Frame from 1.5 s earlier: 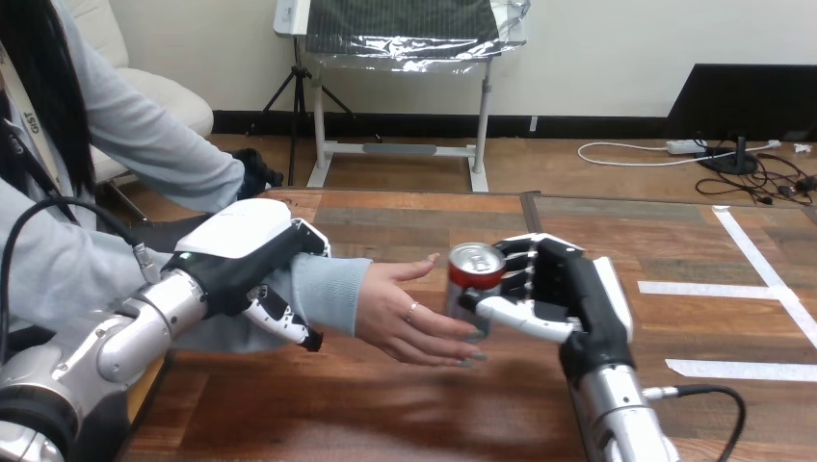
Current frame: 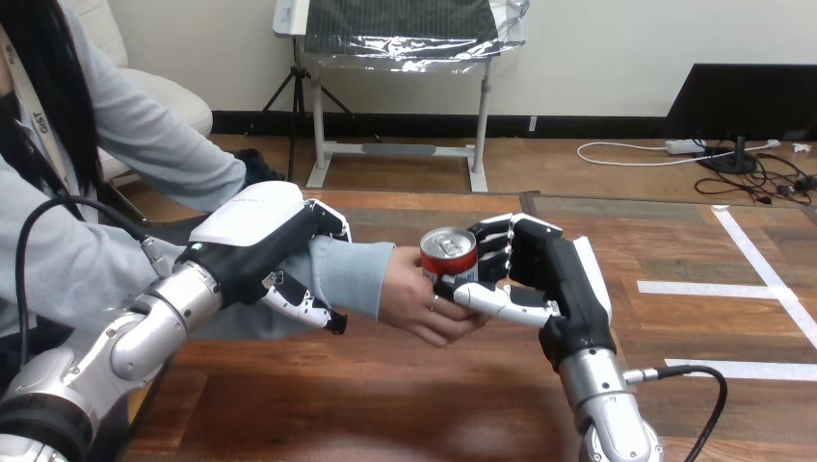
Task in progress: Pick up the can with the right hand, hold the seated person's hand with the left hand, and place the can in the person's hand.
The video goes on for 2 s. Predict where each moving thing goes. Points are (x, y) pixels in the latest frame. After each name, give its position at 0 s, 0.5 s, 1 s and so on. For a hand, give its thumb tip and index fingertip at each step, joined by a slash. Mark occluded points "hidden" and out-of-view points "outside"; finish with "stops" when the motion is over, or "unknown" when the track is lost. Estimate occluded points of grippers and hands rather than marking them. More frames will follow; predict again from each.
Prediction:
red and silver can: (449, 273) (448, 266) (447, 259) (445, 251) (441, 242)
left robot hand: (340, 324)/(347, 243) (340, 322)/(348, 240) (341, 321)/(348, 237) (344, 320)/(352, 233) (356, 326)/(367, 221)
right robot hand: (439, 287)/(468, 232) (438, 280)/(467, 225) (437, 273)/(465, 218) (434, 268)/(462, 209) (421, 269)/(454, 193)
human hand: (449, 255)/(489, 309) (448, 249)/(488, 302) (447, 242)/(487, 294) (445, 236)/(485, 284) (440, 228)/(481, 264)

